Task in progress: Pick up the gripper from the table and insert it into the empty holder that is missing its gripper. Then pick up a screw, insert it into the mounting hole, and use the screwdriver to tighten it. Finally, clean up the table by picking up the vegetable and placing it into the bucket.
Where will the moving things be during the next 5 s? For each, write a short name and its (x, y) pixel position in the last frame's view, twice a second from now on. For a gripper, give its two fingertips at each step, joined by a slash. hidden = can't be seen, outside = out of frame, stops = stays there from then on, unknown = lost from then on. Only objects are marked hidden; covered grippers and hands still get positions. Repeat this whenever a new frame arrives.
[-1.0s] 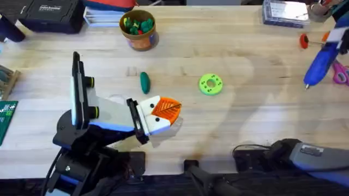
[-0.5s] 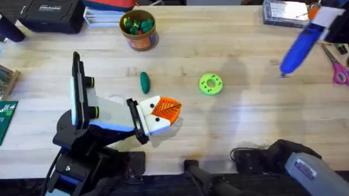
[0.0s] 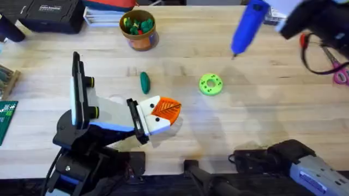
blue electric screwdriver: (258, 7) (208, 3) (164, 26) (159, 40) (150, 51) (146, 55) (145, 56) (145, 57) (144, 53) (147, 32) (202, 22)
right gripper: outside outside (150, 4)/(170, 0) (144, 39)/(166, 21) (136, 51)/(155, 29) (132, 54)/(150, 33) (131, 54)/(149, 34) (131, 55)/(149, 34) (130, 52)/(149, 31) (129, 21)/(152, 6) (188, 15)/(205, 8)

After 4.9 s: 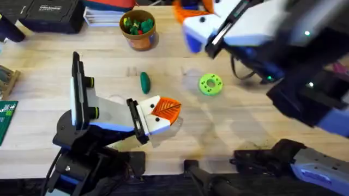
blue electric screwdriver: (191, 16) (246, 44) hidden (249, 53) stops
green toy cucumber: (145, 82) (145, 82) (145, 82) (145, 82) (145, 82) (145, 82) (145, 82) (145, 82) (147, 73) (146, 52) (138, 33)
left gripper: (181, 103)/(181, 106) (181, 103)/(181, 106) (181, 103)/(181, 106) (181, 103)/(181, 106) (175, 93)/(186, 113) (146, 77)/(171, 95) (125, 68)/(159, 75) (127, 74)/(159, 75) (135, 73)/(157, 69) (140, 51)/(151, 49) (132, 31)/(144, 29)
right gripper: (175, 7)/(194, 0) (240, 49)/(246, 38) (242, 56)/(246, 42) (233, 57)/(254, 35) (227, 56)/(257, 34) (221, 57)/(254, 37) (219, 59)/(250, 39) stops

